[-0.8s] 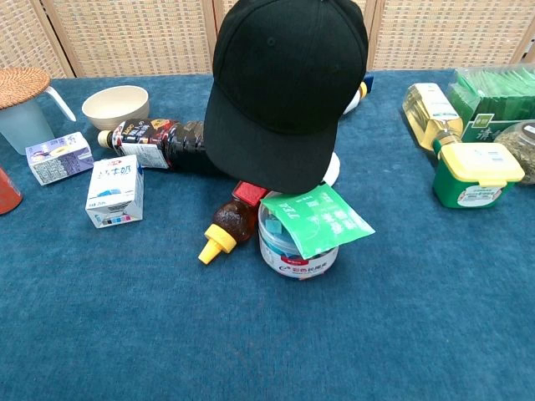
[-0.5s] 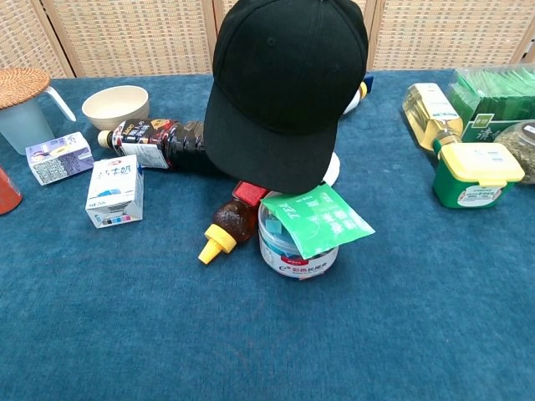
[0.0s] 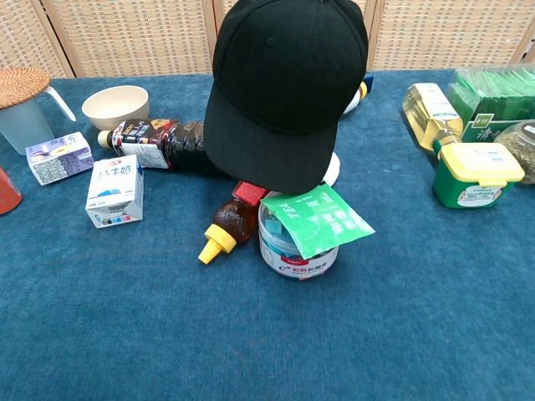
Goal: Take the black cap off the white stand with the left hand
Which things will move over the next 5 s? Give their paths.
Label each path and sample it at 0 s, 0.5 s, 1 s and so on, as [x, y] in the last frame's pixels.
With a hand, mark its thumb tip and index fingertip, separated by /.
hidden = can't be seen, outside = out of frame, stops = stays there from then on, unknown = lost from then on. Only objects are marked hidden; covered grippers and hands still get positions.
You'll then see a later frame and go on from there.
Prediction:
black baseball cap: [286, 90] [286, 90] [286, 90] [286, 90] [286, 90] [288, 89] [288, 81] [299, 45] [334, 11] hidden [147, 1]
left robot hand: outside outside [102, 168]/[196, 99] [213, 189]/[295, 175] [253, 184]/[332, 175] [272, 178]/[317, 173] [284, 172]/[312, 169] [308, 130]/[338, 124] outside outside outside

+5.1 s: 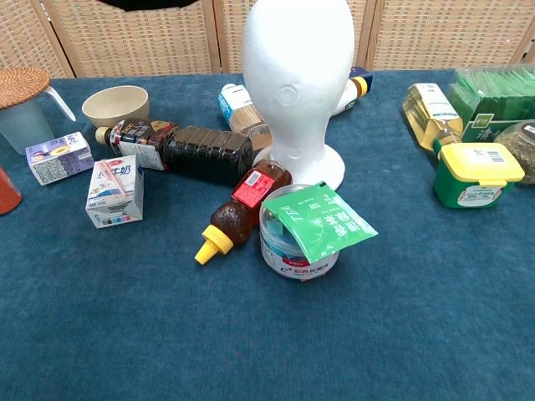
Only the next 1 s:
black baseball cap: [147, 1] [157, 21] [164, 69]
left robot hand: outside [176, 60]/[193, 25] [146, 75]/[173, 10]

